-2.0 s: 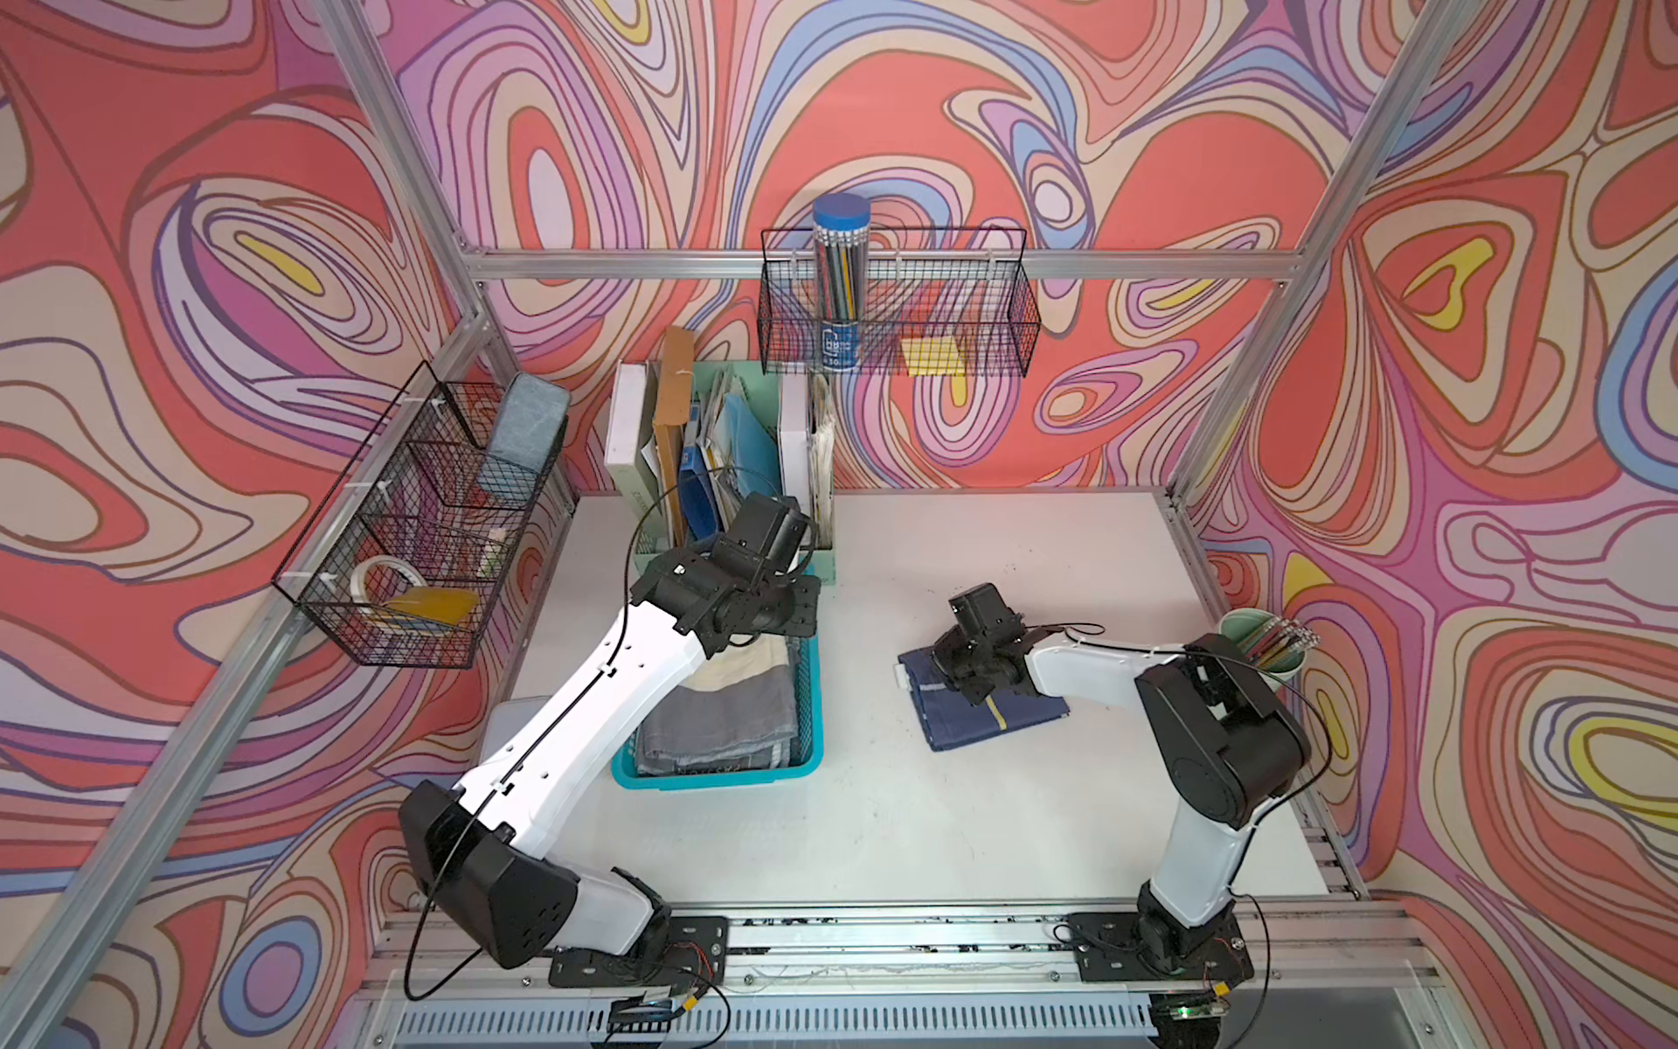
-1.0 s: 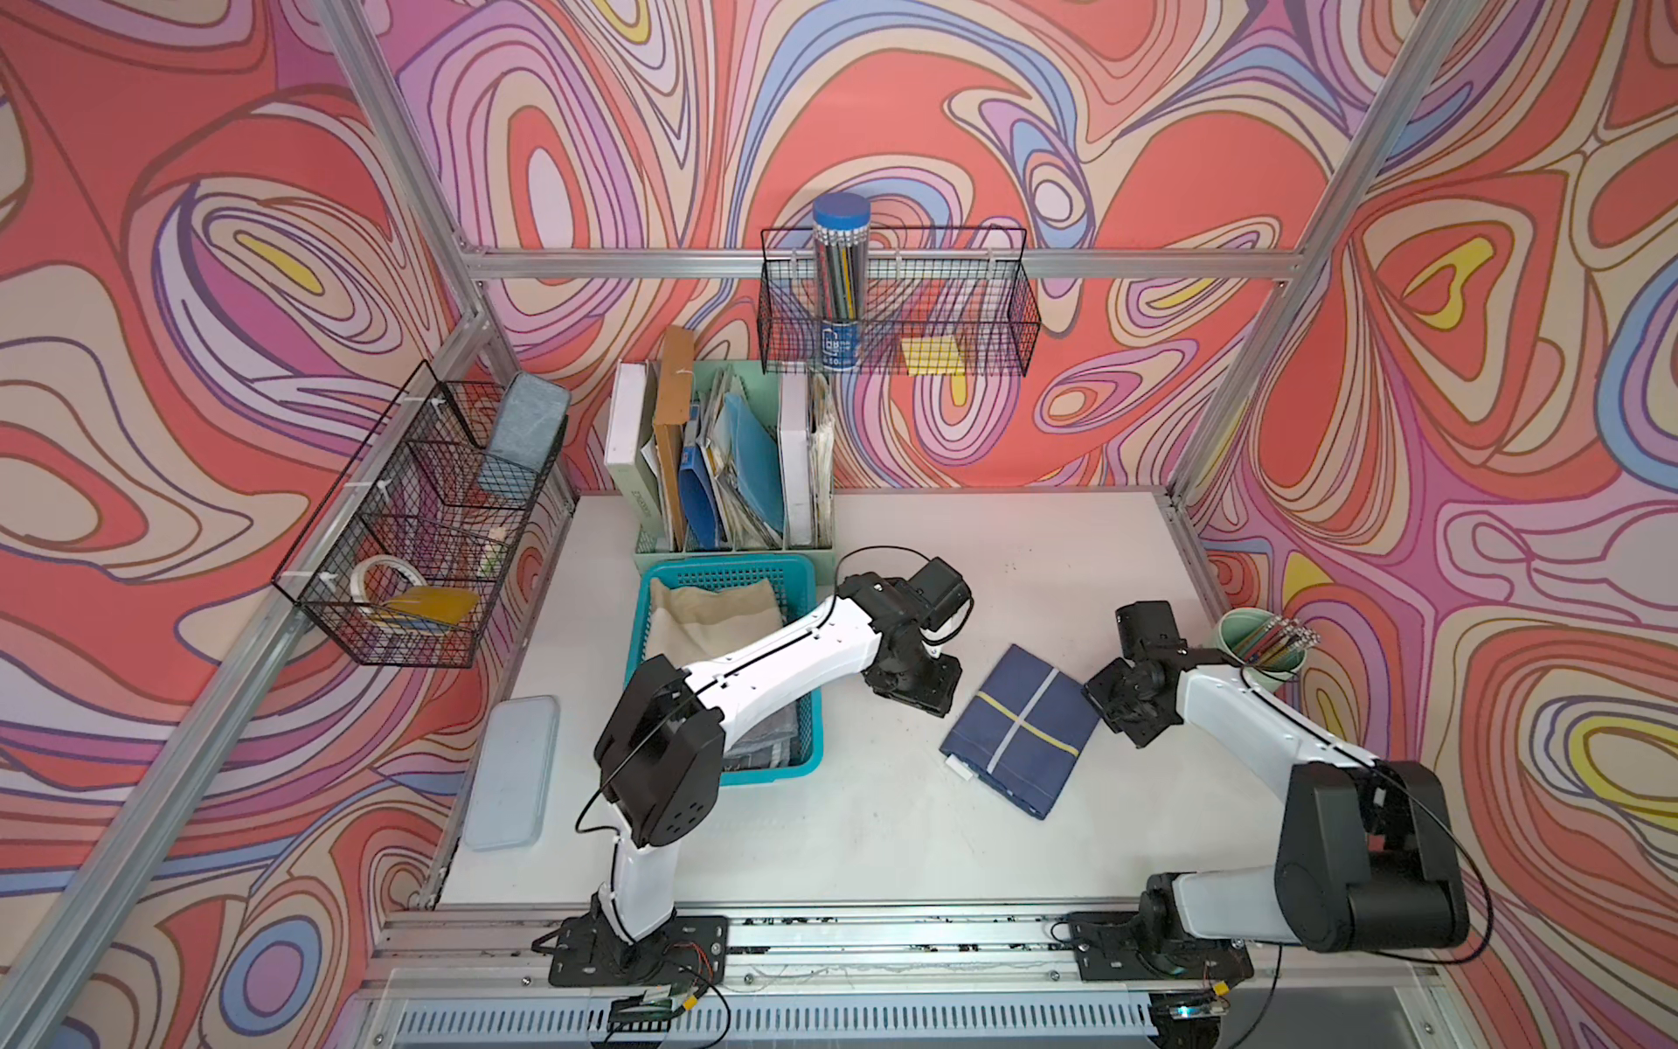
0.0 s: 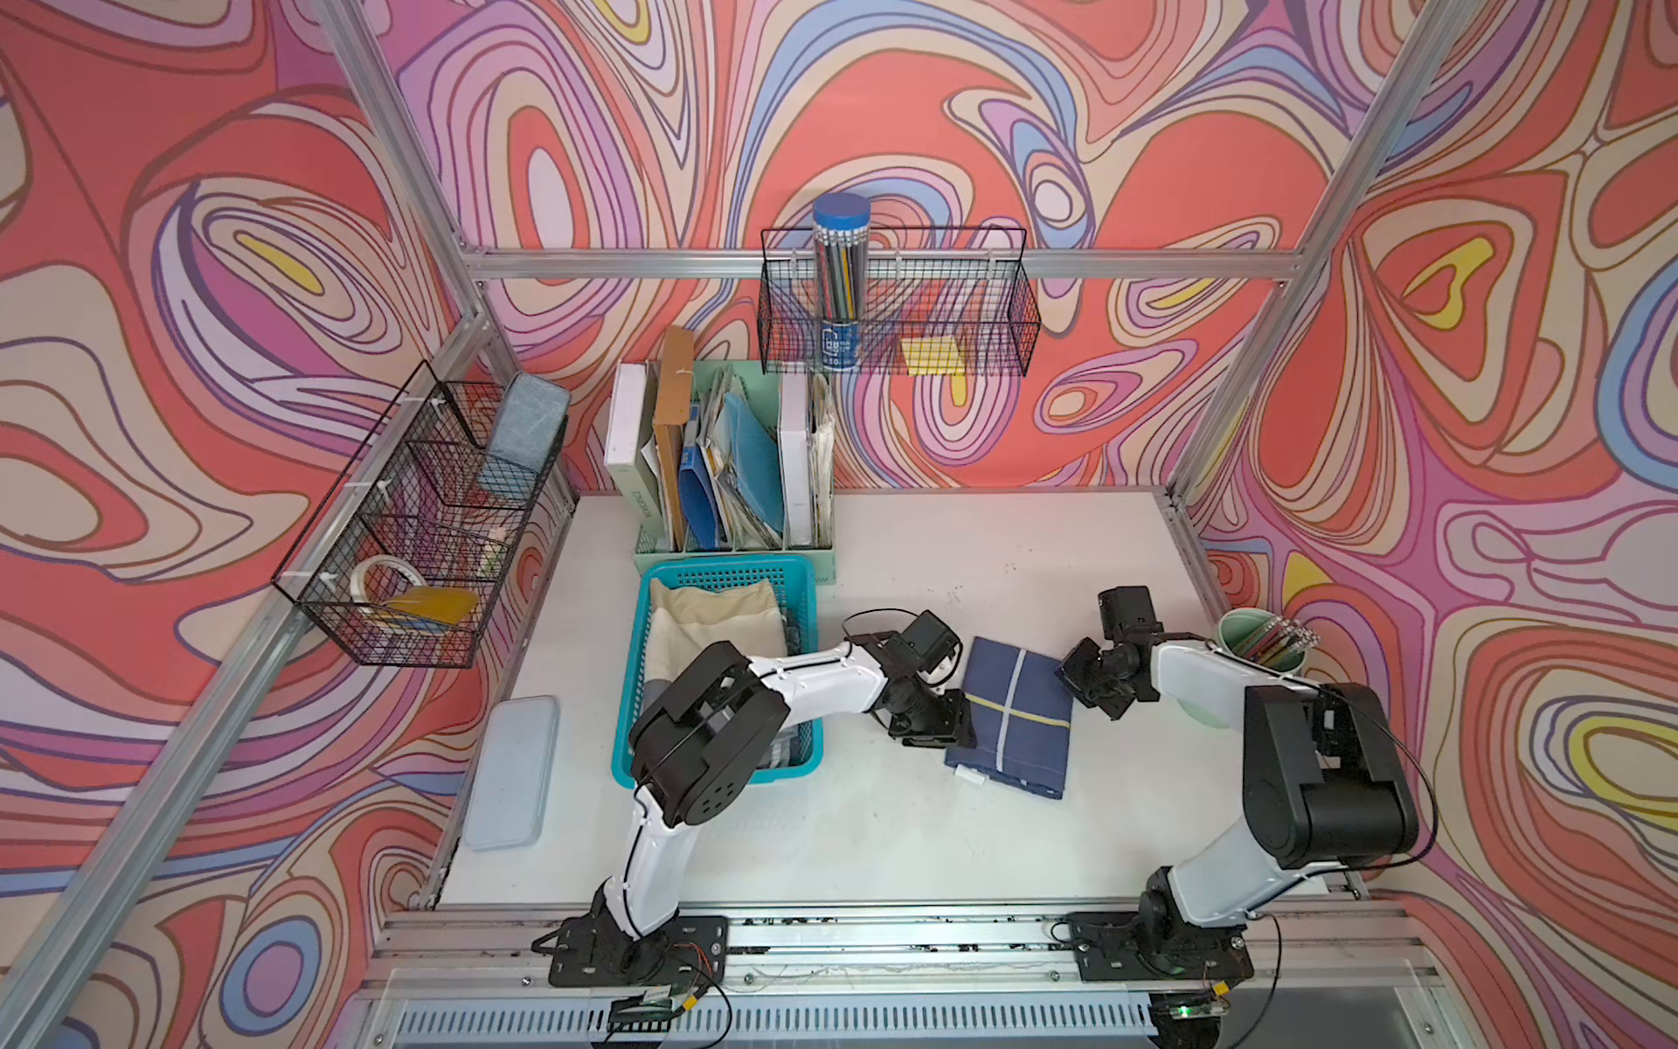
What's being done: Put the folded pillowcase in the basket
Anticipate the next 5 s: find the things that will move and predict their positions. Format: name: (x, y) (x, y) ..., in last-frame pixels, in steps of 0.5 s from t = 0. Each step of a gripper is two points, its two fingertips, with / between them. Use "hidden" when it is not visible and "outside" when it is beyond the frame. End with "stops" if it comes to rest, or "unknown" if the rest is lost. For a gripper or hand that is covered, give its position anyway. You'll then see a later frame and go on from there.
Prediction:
folded navy pillowcase: (1012, 716) (1015, 721) (1011, 713) (977, 696) (966, 706) (956, 717) (951, 715) (949, 711) (947, 679) (863, 632) (755, 648)
robot's left gripper: (947, 747)/(975, 747) (959, 766)/(965, 766) (971, 750)/(973, 750) (933, 736)/(934, 736) (899, 758)/(900, 758) (896, 756)/(897, 756) (895, 757)/(896, 757) (897, 750)/(899, 750) (913, 674)/(914, 674) (821, 643)/(822, 643) (715, 667)/(717, 666)
robot's right gripper: (1069, 688)/(1069, 688) (1064, 687)/(1064, 687) (1062, 687)/(1063, 689) (1041, 677)/(1063, 697) (985, 640)/(1010, 650) (996, 672)/(1024, 680) (976, 667)/(994, 671) (971, 670)/(971, 670) (966, 643)/(967, 643) (867, 583)/(868, 583) (773, 596)/(774, 596)

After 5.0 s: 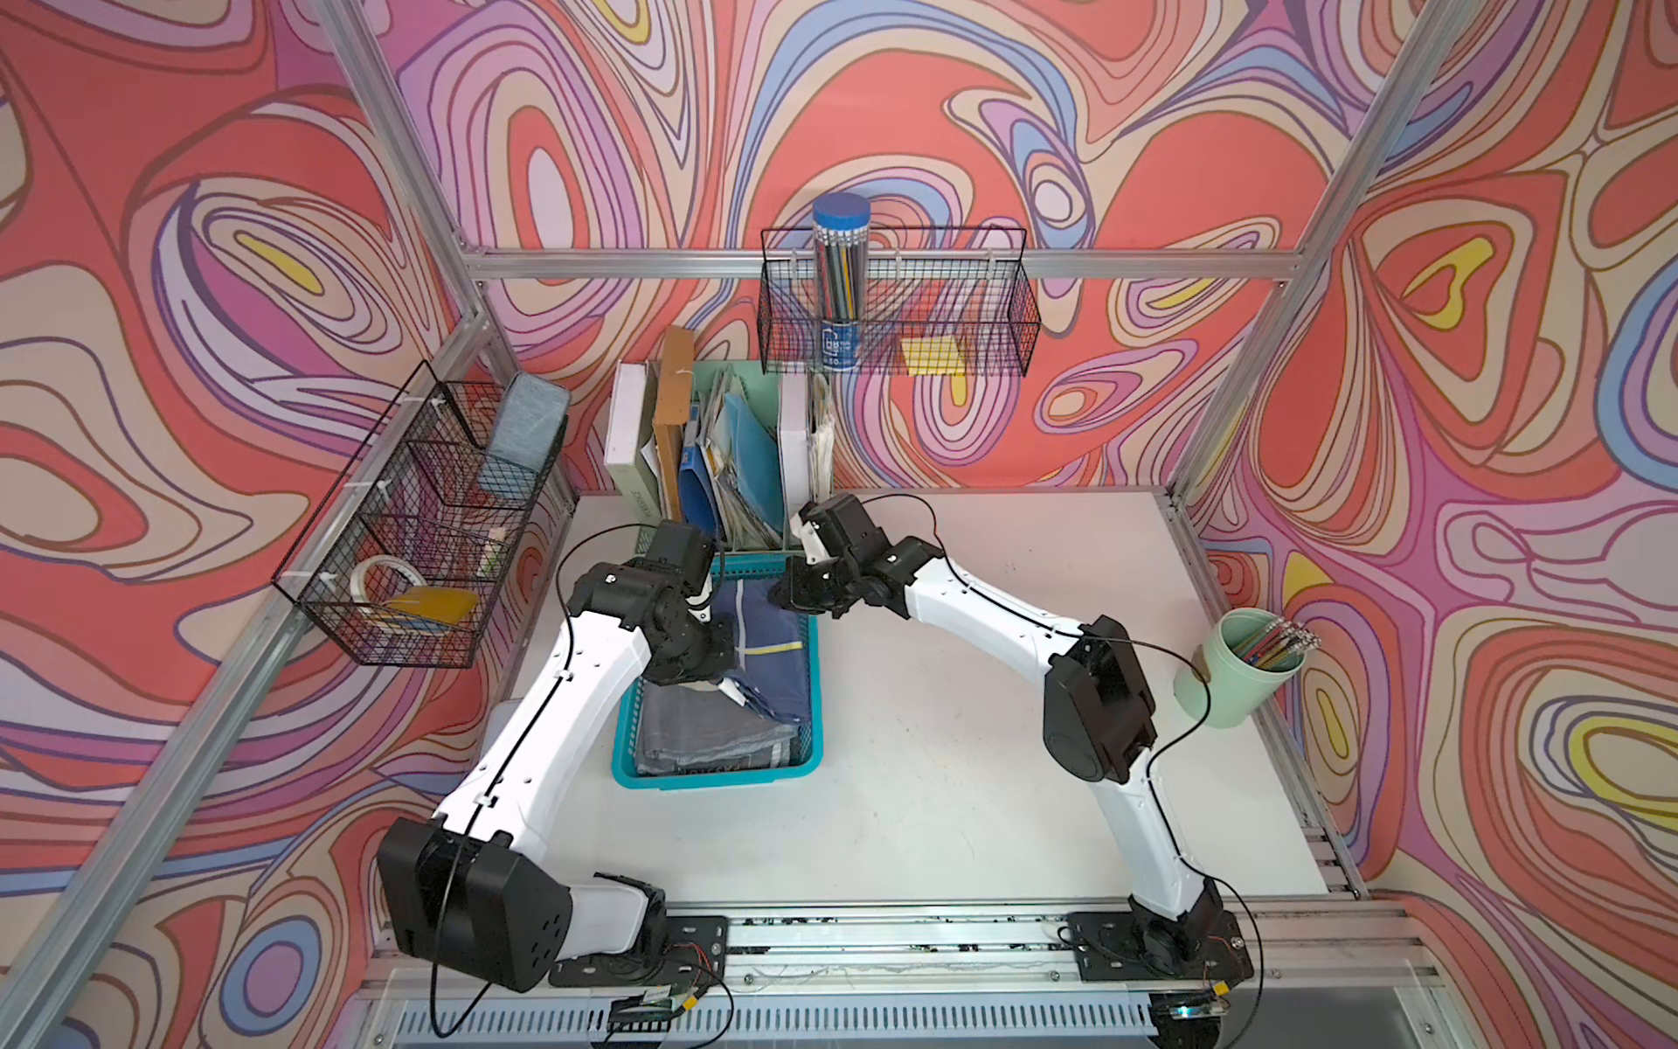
folded navy pillowcase: (755, 648) (731, 658) (729, 661) (727, 661) (724, 661) (725, 662) (751, 678) (865, 656) (902, 648) stops
teal plastic basket: (721, 669) (721, 669) (721, 669) (721, 669) (721, 669) (723, 670) (751, 686) (864, 663) (899, 656) stops
robot's left gripper: (715, 667)/(717, 666) (674, 683)/(675, 683) (672, 695)/(673, 695) (658, 725)/(689, 717) (632, 704)/(695, 688) (606, 667)/(678, 644) (618, 676)/(688, 652) (642, 663)/(707, 639) (657, 646)/(722, 624) (607, 596)/(681, 581) (605, 670)/(671, 660)
robot's right gripper: (773, 596)/(774, 596) (758, 616)/(759, 616) (754, 613)/(755, 613) (743, 605)/(763, 608) (772, 578)/(799, 581) (807, 640)/(828, 641) (829, 647)/(832, 648) (978, 644)/(984, 645) (979, 627)/(1015, 631) (1056, 536)/(1129, 544) (1056, 615)/(1118, 617)

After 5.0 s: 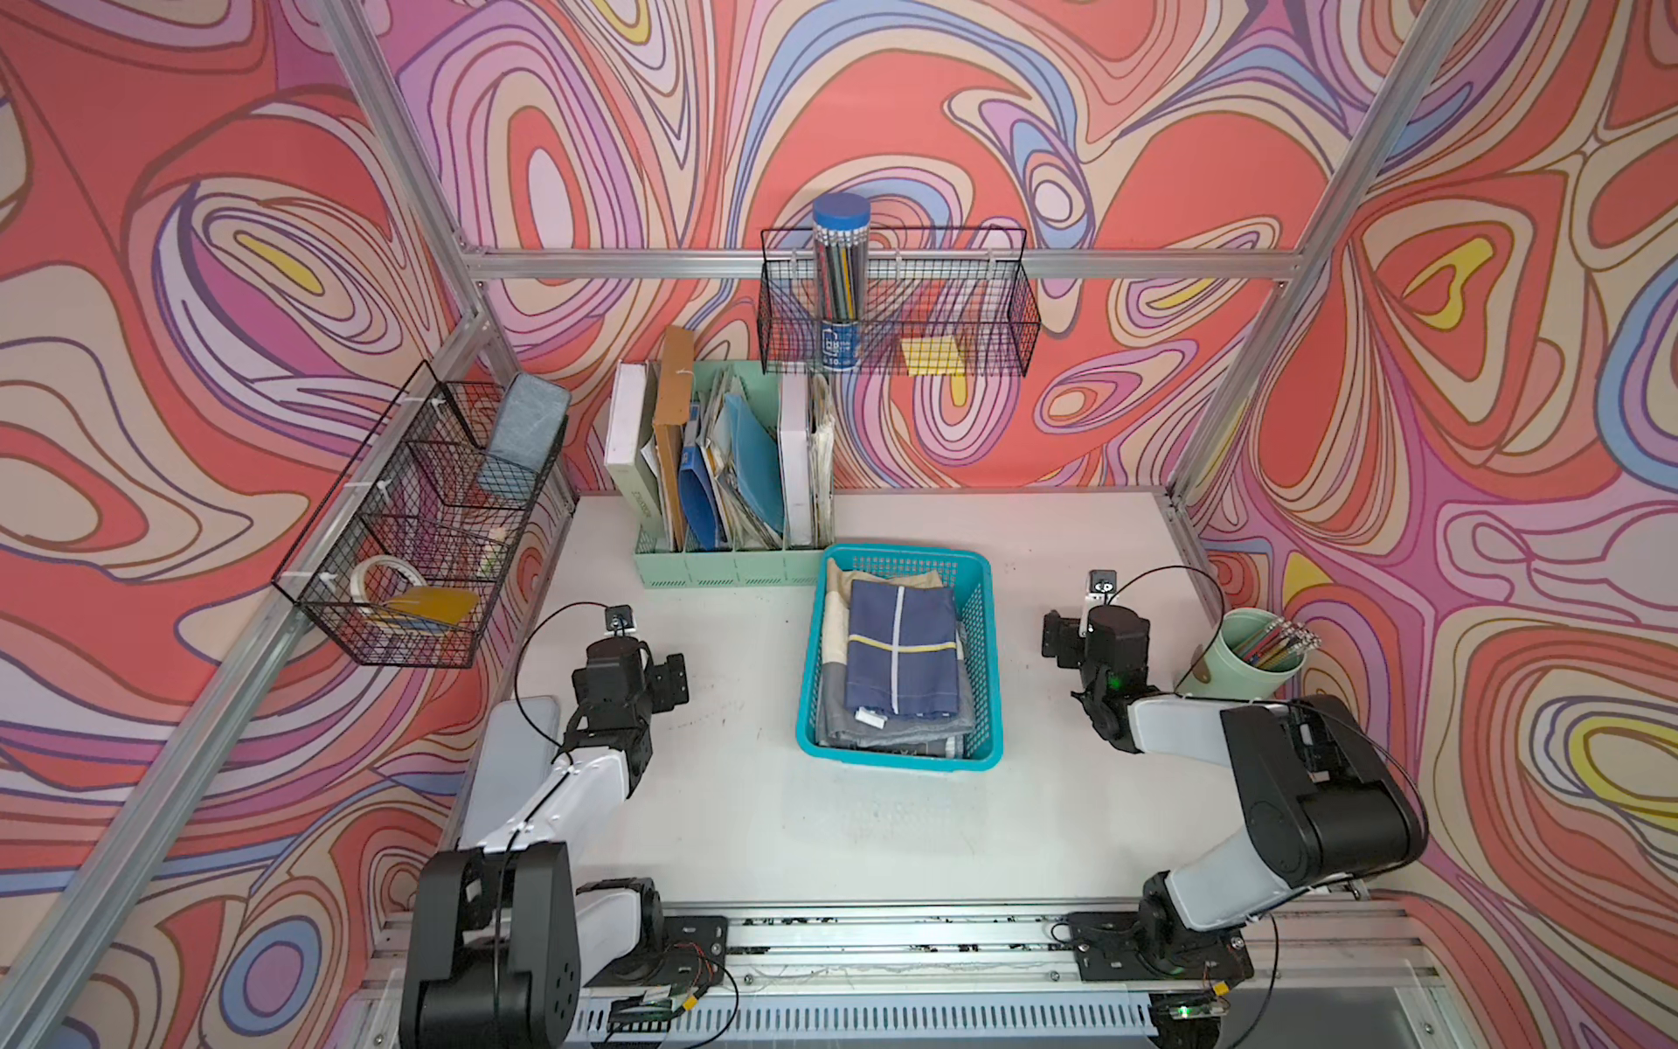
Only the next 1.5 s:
robot's left gripper: (605, 670)/(671, 660) (641, 646)/(703, 640) stops

